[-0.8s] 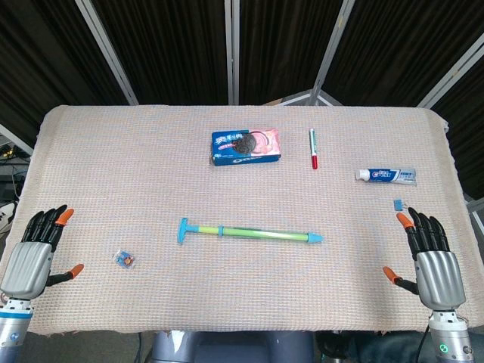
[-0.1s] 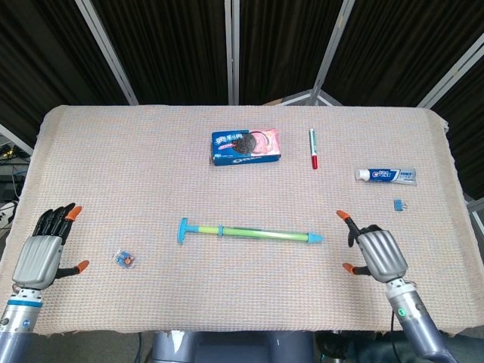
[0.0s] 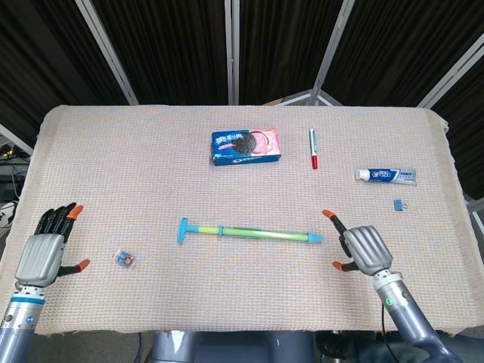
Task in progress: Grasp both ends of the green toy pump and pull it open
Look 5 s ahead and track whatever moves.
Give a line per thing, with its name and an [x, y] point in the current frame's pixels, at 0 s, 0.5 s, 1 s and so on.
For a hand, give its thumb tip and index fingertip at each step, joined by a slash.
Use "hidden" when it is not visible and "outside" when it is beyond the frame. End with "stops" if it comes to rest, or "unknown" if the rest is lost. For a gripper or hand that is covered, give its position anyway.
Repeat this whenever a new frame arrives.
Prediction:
green and blue toy pump: [250, 234] [250, 234] [250, 234] [250, 234] [249, 234] [248, 238] [247, 240] [245, 241] [243, 242] stops
left robot hand: [89, 260]/[82, 206] [91, 259]/[86, 205] [93, 259]/[87, 205] [94, 260]/[90, 207] [97, 258]/[94, 205] [125, 244]/[129, 193] [159, 241]/[169, 201] [174, 248]/[184, 220] [181, 252]/[188, 231] [186, 250]/[191, 237] [187, 247]/[191, 238]
right robot hand: [334, 263]/[323, 211] [306, 250]/[298, 220] [297, 245]/[290, 226] [301, 245]/[295, 230] [302, 244]/[298, 233] [303, 244]/[298, 235] [302, 245]/[297, 235] [299, 246]/[295, 236] stops

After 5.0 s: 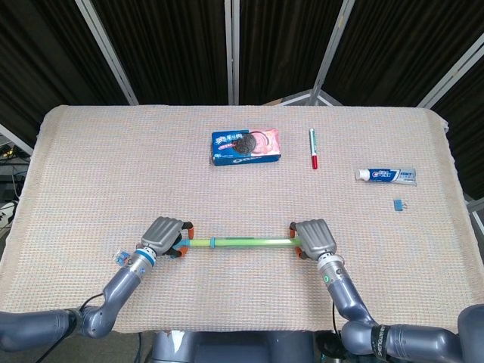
green and blue toy pump: [241, 242] [240, 241] [244, 237] [245, 232] [246, 227] [245, 224] [246, 222] [248, 222] [245, 226] stops
left robot hand: [187, 247]/[191, 238] [185, 245]/[188, 236] [179, 240]/[180, 233] [170, 237]/[170, 230] [160, 234]/[160, 226] [150, 231]/[150, 224] [144, 230]/[144, 222] [143, 229]/[143, 222] [139, 236]/[144, 196] [107, 240]/[103, 187] [84, 241]/[73, 186]
right robot hand: [296, 247]/[293, 237] [296, 247]/[293, 237] [304, 242]/[301, 231] [314, 235]/[312, 225] [326, 229]/[324, 219] [336, 226]/[334, 215] [343, 224]/[341, 214] [347, 224]/[346, 213] [347, 233]/[345, 191] [371, 242]/[377, 190] [389, 247]/[402, 194]

